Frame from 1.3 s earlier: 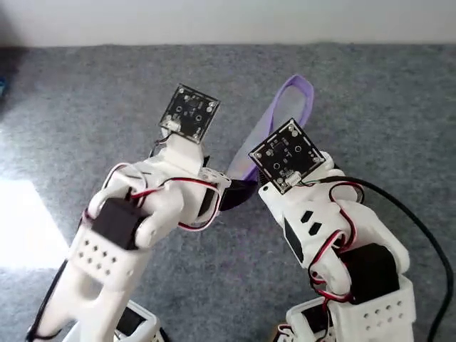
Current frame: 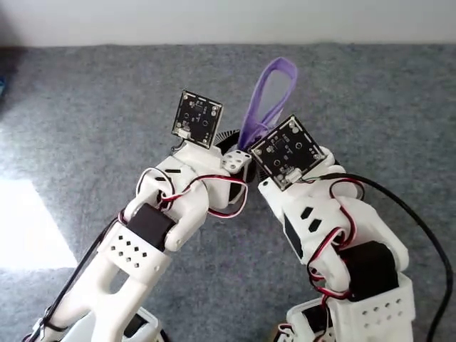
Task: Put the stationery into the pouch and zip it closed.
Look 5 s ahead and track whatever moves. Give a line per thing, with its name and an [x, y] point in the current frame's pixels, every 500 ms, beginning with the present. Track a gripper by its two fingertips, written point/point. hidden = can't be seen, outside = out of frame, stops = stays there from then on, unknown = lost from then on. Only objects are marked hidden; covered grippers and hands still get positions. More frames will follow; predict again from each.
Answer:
purple-trimmed mesh zipper pouch: [258, 135] [248, 138] [241, 146] [237, 152] [244, 129] [253, 123] [259, 142] [257, 157] [261, 169] stops
left gripper: [240, 131]/[249, 144] [231, 138]/[242, 139] [219, 155]/[230, 159] [209, 166]/[219, 168] [183, 162]/[204, 165] [142, 164]/[176, 164] [98, 174]/[141, 168] [100, 180]/[142, 171] [102, 182]/[141, 174] [112, 196]/[135, 192] [121, 209]/[129, 209]
right gripper: [259, 157]/[266, 151] [281, 108]/[288, 104] [291, 91]/[298, 85] [303, 62]/[309, 57] [323, 62]/[330, 58] [334, 80]/[342, 76] [334, 121]/[345, 117] [332, 150]/[354, 145] [335, 178]/[360, 179] [323, 205]/[349, 206] [311, 231]/[338, 234]

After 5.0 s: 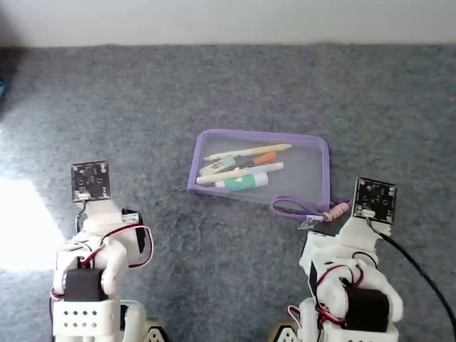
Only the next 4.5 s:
left gripper: [121, 209]/[129, 209] [129, 215]/[135, 216] stops
right gripper: [311, 231]/[338, 234] [313, 225]/[328, 222] [311, 239]/[321, 238] [311, 243]/[321, 241] stops

